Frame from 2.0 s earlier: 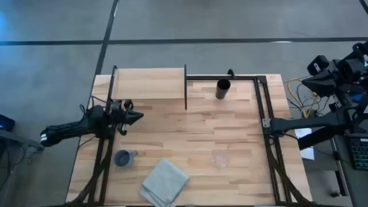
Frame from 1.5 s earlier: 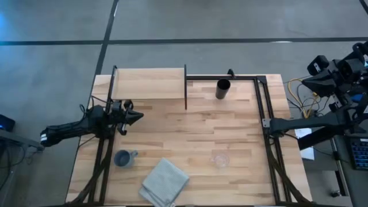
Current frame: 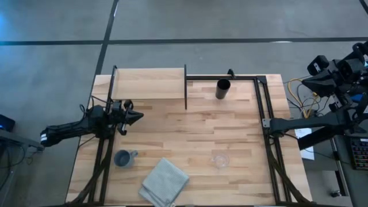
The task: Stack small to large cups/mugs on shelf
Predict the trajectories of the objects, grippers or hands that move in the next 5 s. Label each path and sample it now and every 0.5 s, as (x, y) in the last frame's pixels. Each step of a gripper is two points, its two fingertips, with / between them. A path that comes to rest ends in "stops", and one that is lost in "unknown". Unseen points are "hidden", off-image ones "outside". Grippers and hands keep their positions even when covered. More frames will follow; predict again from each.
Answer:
robot's left gripper: (145, 116)/(145, 116) (145, 116)/(145, 116) (145, 116)/(145, 116) (145, 116)/(145, 116) (145, 116)/(145, 116) (145, 116)/(145, 116) (145, 116)/(145, 116) (145, 116)/(145, 116) (145, 114)/(145, 114) (142, 104)/(142, 104) (139, 85)/(139, 85)
robot's right gripper: (301, 82)/(301, 82) (305, 79)/(304, 79) (305, 78)/(305, 78) (286, 82)/(286, 81) (261, 92)/(261, 92) (248, 94)/(248, 93) (222, 100)/(222, 100) (200, 108)/(200, 108) (219, 85)/(219, 85) (229, 75)/(229, 75) (229, 75)/(229, 75)

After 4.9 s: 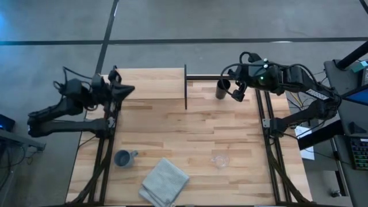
robot's left gripper: (141, 88)/(141, 88) (139, 82)/(139, 82) (147, 96)/(147, 96) (149, 84)/(149, 84) (153, 83)/(153, 83) (149, 81)/(149, 81) (157, 84)/(157, 84) (158, 83)/(158, 83) (162, 85)/(162, 85) (174, 73)/(174, 73) (177, 61)/(177, 61)
robot's right gripper: (229, 75)/(229, 75) (227, 76)/(228, 75) (221, 82)/(222, 82) (218, 88)/(219, 87) (227, 84)/(227, 84) (229, 85)/(229, 85) (229, 85)/(229, 85) (230, 84)/(230, 84) (221, 85)/(221, 85) (214, 68)/(215, 68) (213, 52)/(213, 52)

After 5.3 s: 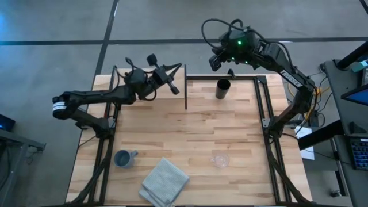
robot's left gripper: (181, 63)/(181, 63) (180, 58)/(180, 58) (180, 58)/(180, 58) (180, 59)/(180, 59) (181, 60)/(181, 60) (178, 59)/(178, 59) (178, 64)/(178, 64) (171, 72)/(171, 72) (173, 78)/(173, 78) stops
robot's right gripper: (212, 51)/(212, 50) (211, 52)/(212, 51) (205, 59)/(209, 54) (216, 72)/(219, 68) (220, 91)/(223, 87) (220, 90)/(222, 87) (218, 89)/(221, 86) (219, 90)/(221, 87) (219, 90)/(221, 88) stops

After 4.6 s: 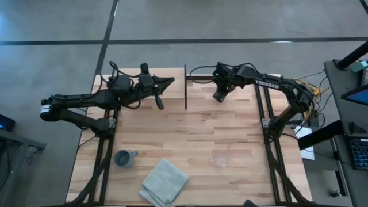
tall black cup: (223, 89) (223, 89) (208, 79) (193, 70) (185, 73) (179, 76) (179, 77) (177, 79) (176, 80) (177, 79) (179, 79)
robot's left gripper: (173, 78)/(173, 78) (173, 78)/(173, 78) (173, 78)/(173, 78) (173, 79)/(173, 79) (156, 76)/(156, 76) (156, 82)/(156, 82) (162, 82)/(162, 82) (173, 86)/(173, 86) (174, 88)/(174, 88) (168, 80)/(168, 80) (172, 84)/(172, 84)
robot's right gripper: (220, 91)/(221, 89) (221, 91)/(221, 91) (212, 89)/(212, 89) (196, 74)/(196, 74) (179, 78)/(179, 78) (181, 79)/(181, 79) (181, 80)/(181, 80) (179, 82)/(179, 82) (178, 81)/(178, 81) (178, 82)/(178, 82) (176, 84)/(176, 84)

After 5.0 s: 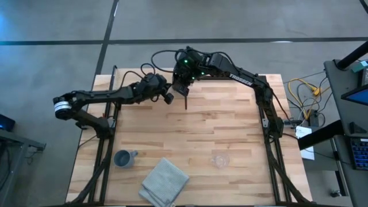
robot's left gripper: (172, 84)/(172, 84) (173, 84)/(173, 84) (172, 84)/(172, 84) (161, 82)/(161, 82) (153, 76)/(153, 76) (156, 84)/(156, 84) (145, 92)/(145, 92) (139, 113)/(139, 113) (136, 113)/(136, 113) (128, 121)/(128, 121) (128, 119)/(128, 119)
robot's right gripper: (176, 84)/(176, 84) (172, 81)/(172, 79) (171, 80)/(172, 77) (169, 77)/(171, 74) (190, 85)/(191, 83) (205, 123)/(206, 121) (217, 152)/(219, 151) (209, 163)/(211, 162) (171, 147)/(173, 145) (155, 145)/(156, 143) (138, 150)/(138, 148)

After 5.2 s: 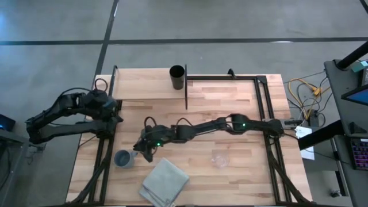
blue-gray mug: (124, 159) (124, 159) (124, 159) (124, 159) (124, 159) (123, 160) (123, 160) (122, 164) (122, 172) stops
robot's left gripper: (123, 121)/(123, 121) (119, 121)/(119, 121) (122, 119)/(122, 119) (123, 119)/(123, 119) (124, 119)/(124, 119) (125, 118)/(125, 118) (126, 118)/(126, 118) (126, 117)/(126, 117) (126, 119)/(126, 119) (120, 110)/(120, 110) (129, 101)/(129, 101)
robot's right gripper: (133, 150)/(133, 148) (137, 151)/(137, 149) (136, 150)/(136, 147) (135, 149)/(136, 145) (134, 152)/(134, 148) (135, 157)/(135, 153) (134, 157)/(134, 153) (134, 156)/(134, 155) (132, 155)/(132, 155) (136, 146)/(136, 146) (160, 103)/(160, 103)

